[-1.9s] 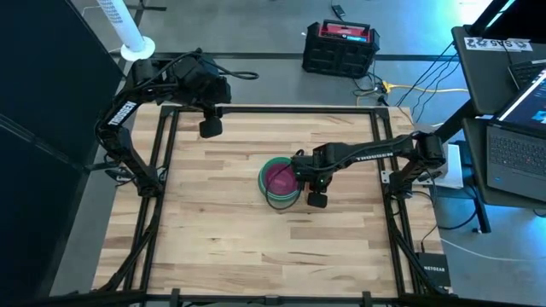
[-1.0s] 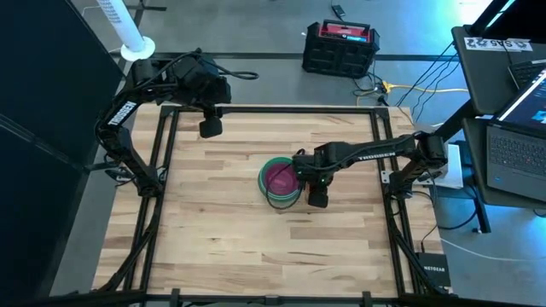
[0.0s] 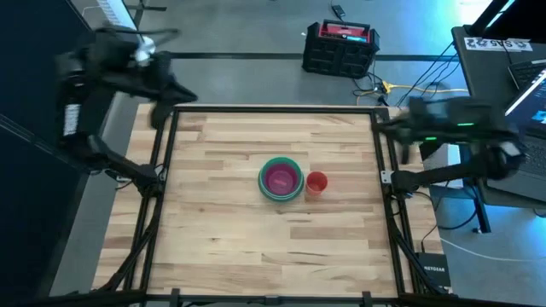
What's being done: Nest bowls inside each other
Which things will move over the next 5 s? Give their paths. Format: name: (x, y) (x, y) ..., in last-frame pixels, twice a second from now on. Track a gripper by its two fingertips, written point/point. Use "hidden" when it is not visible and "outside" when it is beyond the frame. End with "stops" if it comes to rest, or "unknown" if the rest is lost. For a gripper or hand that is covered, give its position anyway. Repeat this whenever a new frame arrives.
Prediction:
robot's left gripper: (203, 97)/(203, 97) (171, 102)/(171, 102) (179, 125)/(179, 125) (177, 133)/(177, 133) (194, 139)/(194, 139) (201, 161)/(201, 161) (204, 177)/(204, 177) (214, 178)/(214, 178) stops
robot's right gripper: (364, 134)/(364, 134) (433, 122)/(433, 122) (394, 131)/(394, 131) (354, 147)/(354, 147) (351, 145)/(351, 145) (352, 144)/(352, 144) (352, 144)/(352, 144) (351, 145)/(351, 145) (344, 158)/(344, 158) (341, 184)/(341, 183) (341, 184)/(341, 184)

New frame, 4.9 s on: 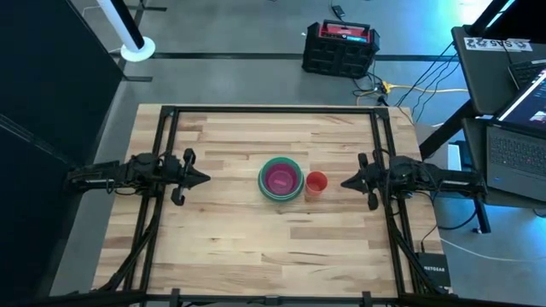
robot's right gripper: (341, 185)/(341, 185) (341, 181)/(341, 181) (342, 179)/(342, 179) (352, 167)/(352, 167) (350, 172)/(350, 172) (339, 181)/(339, 181) stops

